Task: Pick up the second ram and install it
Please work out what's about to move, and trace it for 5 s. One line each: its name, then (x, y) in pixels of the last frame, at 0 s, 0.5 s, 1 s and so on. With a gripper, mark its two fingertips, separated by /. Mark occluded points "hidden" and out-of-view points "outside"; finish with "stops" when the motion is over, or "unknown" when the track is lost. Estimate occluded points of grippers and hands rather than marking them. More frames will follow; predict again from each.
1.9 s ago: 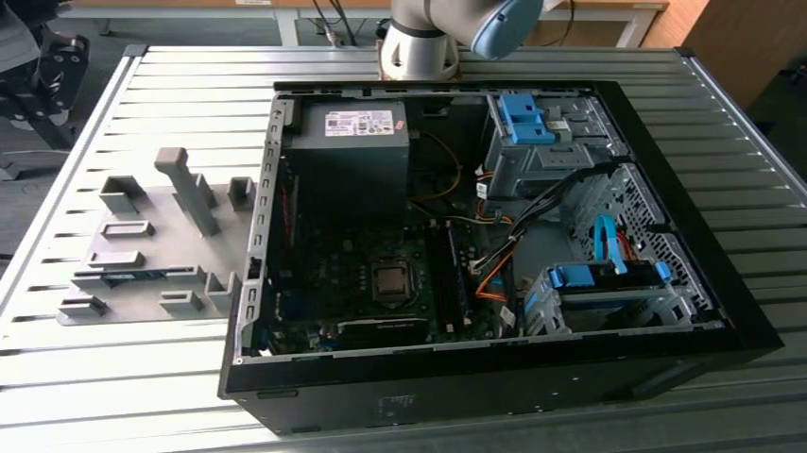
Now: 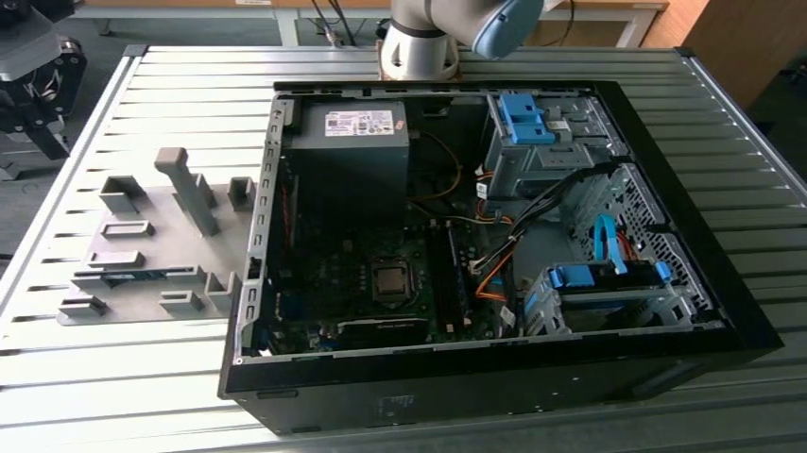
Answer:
gripper: (62, 149)/(61, 150) (62, 151)/(61, 151) (61, 154)/(60, 154) (61, 154)/(60, 155) (61, 154)/(60, 155) (61, 154)/(60, 155) (60, 155)/(59, 155) (60, 156)/(59, 156) (58, 162)/(57, 163) (60, 166)/(59, 166) (61, 169)/(61, 169)

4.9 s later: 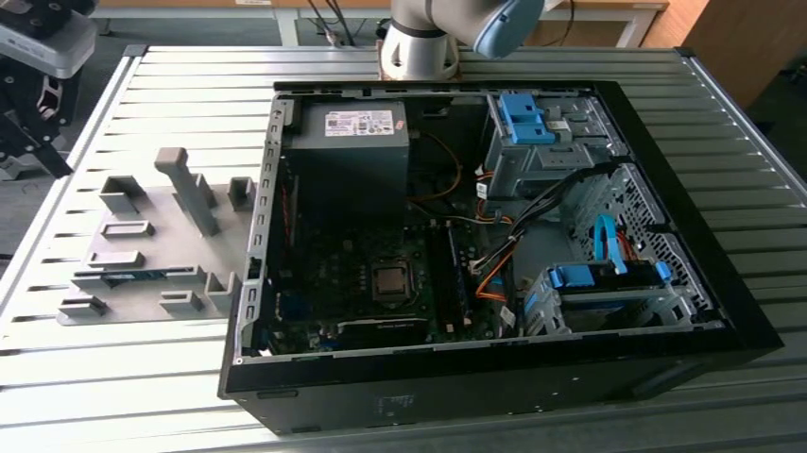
gripper: (61, 168)/(61, 169) (62, 171)/(62, 171) (63, 173)/(63, 173) (64, 174)/(64, 175) (65, 176)/(64, 176) (65, 176)/(64, 177) (65, 178)/(64, 178) (65, 180)/(60, 186) (67, 184)/(62, 190) (74, 182)/(60, 200) (79, 188)/(63, 209)

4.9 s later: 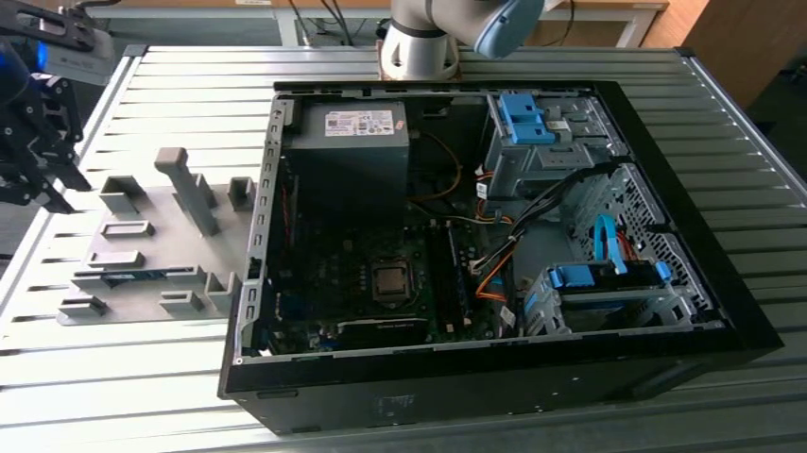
gripper: (79, 186)/(62, 207) (82, 192)/(67, 213) (84, 196)/(70, 217) (85, 199)/(73, 220) (86, 200)/(74, 222) (87, 200)/(74, 222) (87, 200)/(74, 222) (90, 207)/(78, 229) (92, 217)/(80, 238) (96, 220)/(84, 242) (100, 225)/(89, 246)

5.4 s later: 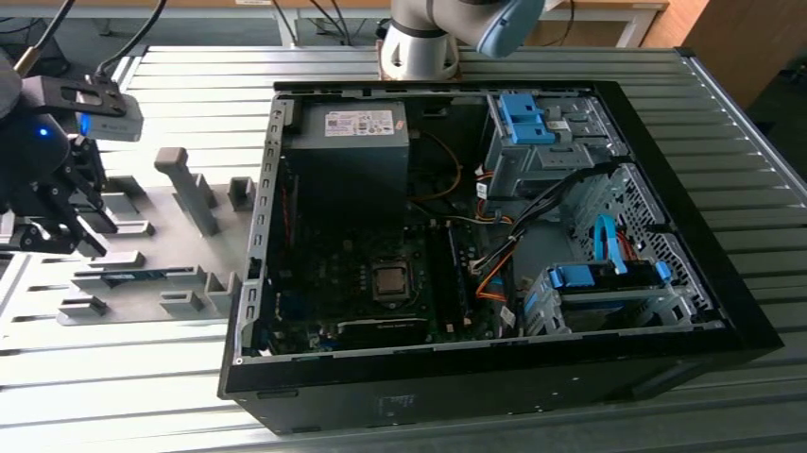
gripper: (103, 229)/(92, 250) (105, 231)/(95, 253) (106, 232)/(95, 253) (106, 232)/(95, 253) (106, 232)/(95, 253) (107, 234)/(97, 255) (109, 237)/(99, 258) (111, 240)/(102, 261) (114, 244)/(105, 265) stops

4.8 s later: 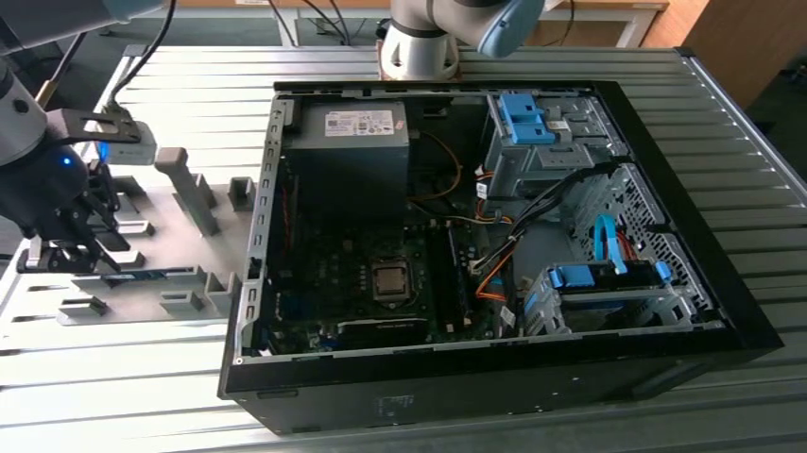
gripper: (115, 247)/(107, 268) (118, 251)/(110, 272) (119, 253)/(111, 274) (121, 256)/(114, 277) stops

